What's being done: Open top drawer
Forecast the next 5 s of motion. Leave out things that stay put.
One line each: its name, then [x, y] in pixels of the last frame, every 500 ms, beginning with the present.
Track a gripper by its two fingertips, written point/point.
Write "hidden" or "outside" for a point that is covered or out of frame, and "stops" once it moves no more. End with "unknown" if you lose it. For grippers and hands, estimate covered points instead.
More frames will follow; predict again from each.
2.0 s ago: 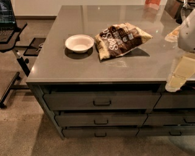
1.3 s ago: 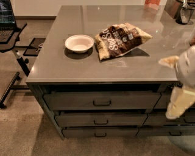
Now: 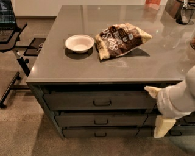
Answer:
robot gripper: [145, 88]/[156, 136] [143, 87]/[152, 134] [142, 87]/[148, 132] [140, 86]/[144, 129] [137, 85]/[141, 126] [135, 84]/[138, 123] [133, 85]/[135, 121] [131, 85]/[133, 120] [131, 85]/[134, 121] [132, 86]/[134, 119] [132, 88]/[131, 110]

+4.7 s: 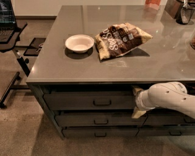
robot gripper: [132, 86]/[133, 117] [132, 88]/[131, 109] [132, 89]/[131, 105] [132, 89]/[131, 104] [132, 89]/[131, 104] [132, 89]/[131, 104] [133, 90]/[133, 104] [133, 90]/[133, 107] [133, 89]/[133, 111] [131, 89]/[131, 112] [130, 89]/[129, 105]

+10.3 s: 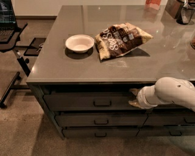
robot gripper: [129, 90]/[129, 102] [131, 89]/[132, 111] [133, 88]/[135, 119] [134, 86]/[136, 124] [134, 85]/[132, 121] [134, 84]/[131, 119] [134, 85]/[131, 119] [133, 86]/[131, 117] [131, 88]/[129, 112] [129, 90]/[128, 106] [128, 93]/[128, 106]

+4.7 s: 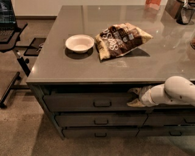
gray drawer: [102, 101] [102, 103] [102, 104] [102, 105] [102, 105] [102, 105] [102, 104] [102, 105] [102, 107] [101, 109] [101, 109]
robot gripper: [128, 91]/[127, 104] [129, 94]/[128, 107] [129, 97]/[129, 110] [130, 99]/[130, 112] [130, 99]/[130, 112] [131, 96]/[131, 114] [134, 90]/[134, 125] [133, 97]/[133, 118] [133, 102]/[133, 116] [133, 105]/[133, 118] [133, 106]/[133, 119]

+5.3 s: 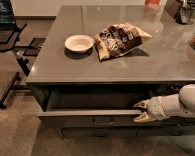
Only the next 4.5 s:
gray drawer: [101, 110] [101, 110] [101, 109] [101, 111] [101, 112] [101, 113] [101, 113] [101, 113] [101, 113] [101, 114]
robot gripper: [133, 106]/[133, 120] [133, 106]/[133, 120] [133, 105]/[134, 120] [135, 109]/[135, 123] [135, 112]/[136, 125] [135, 113]/[136, 126] [135, 113]/[136, 126] [135, 108]/[139, 137] [135, 109]/[139, 137] [135, 114]/[138, 132]

